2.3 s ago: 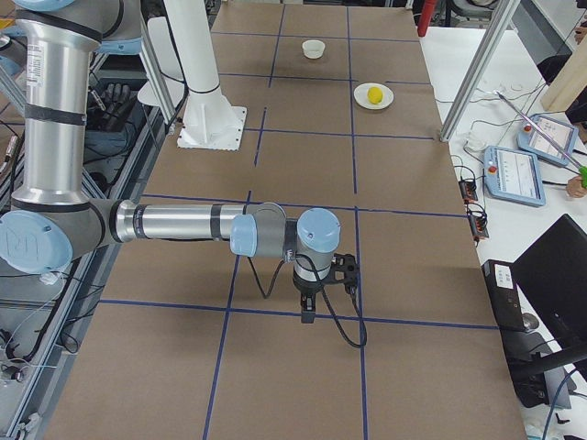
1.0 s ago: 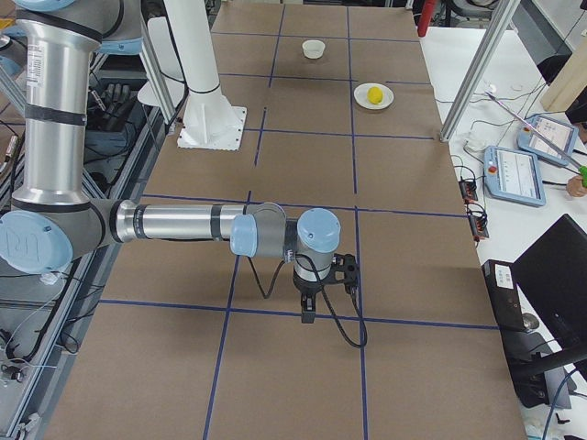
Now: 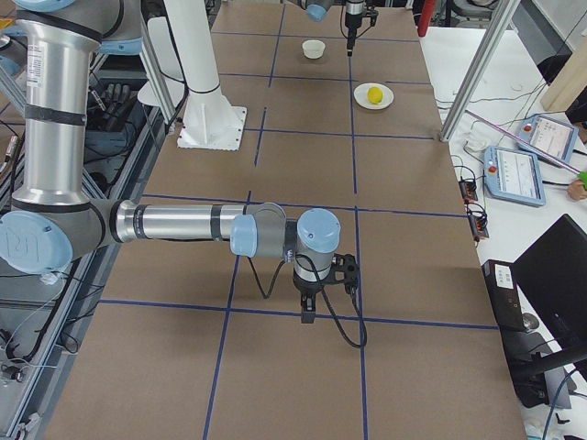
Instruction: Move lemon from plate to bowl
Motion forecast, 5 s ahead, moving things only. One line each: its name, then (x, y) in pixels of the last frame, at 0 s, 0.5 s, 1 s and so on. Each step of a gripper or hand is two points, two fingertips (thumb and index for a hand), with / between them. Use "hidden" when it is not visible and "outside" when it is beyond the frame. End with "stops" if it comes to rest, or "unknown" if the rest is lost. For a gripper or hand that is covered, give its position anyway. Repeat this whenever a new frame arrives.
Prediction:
yellow lemon: (375, 94) (375, 94) (375, 94) (375, 94) (375, 94) (376, 92) (376, 88) (377, 84) (369, 74) (346, 54) (328, 40)
right gripper: (349, 56)/(350, 48) (358, 70)/(359, 62) (367, 84)/(368, 76) (374, 97)/(375, 89) (375, 99)/(376, 92) (376, 99)/(376, 92) (376, 95)/(377, 87) (377, 91)/(378, 83) (369, 81)/(370, 73) (346, 61)/(346, 53) (328, 47)/(328, 40)

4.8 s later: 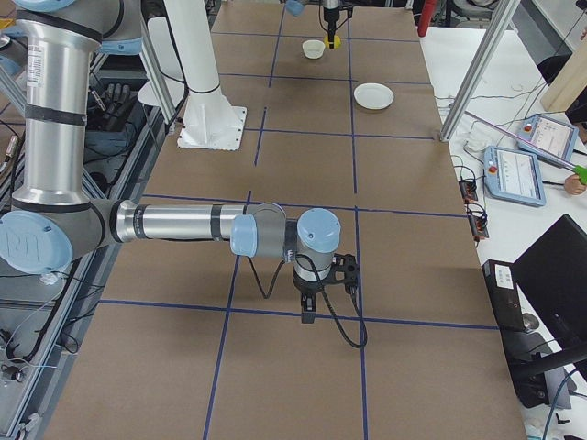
yellow lemon: (332, 41) (323, 37) (316, 35) (316, 36) (316, 37) (316, 40) (316, 44) stops
right gripper: (331, 49)/(332, 41) (322, 44)/(322, 37) (315, 42)/(316, 35) (315, 42)/(316, 36) (315, 43)/(316, 36) (318, 37)/(319, 31) (320, 32)/(321, 26) outside outside outside outside
human hand: (578, 177)/(569, 181) (571, 179)/(563, 184) (567, 180)/(559, 186) (567, 180)/(559, 186) (567, 180)/(559, 186) (566, 180)/(558, 186) (566, 180)/(558, 186) (566, 180)/(558, 186) (566, 180)/(558, 186) (567, 180)/(559, 185) (571, 177)/(562, 182)

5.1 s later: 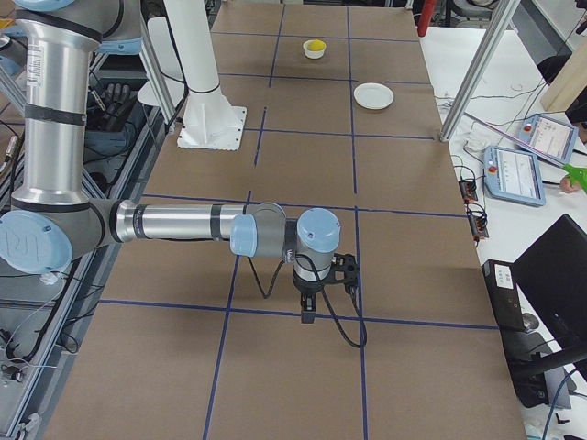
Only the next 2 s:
human hand: (571, 176)/(563, 181) (570, 169)/(562, 175) (568, 166)/(560, 171) stops

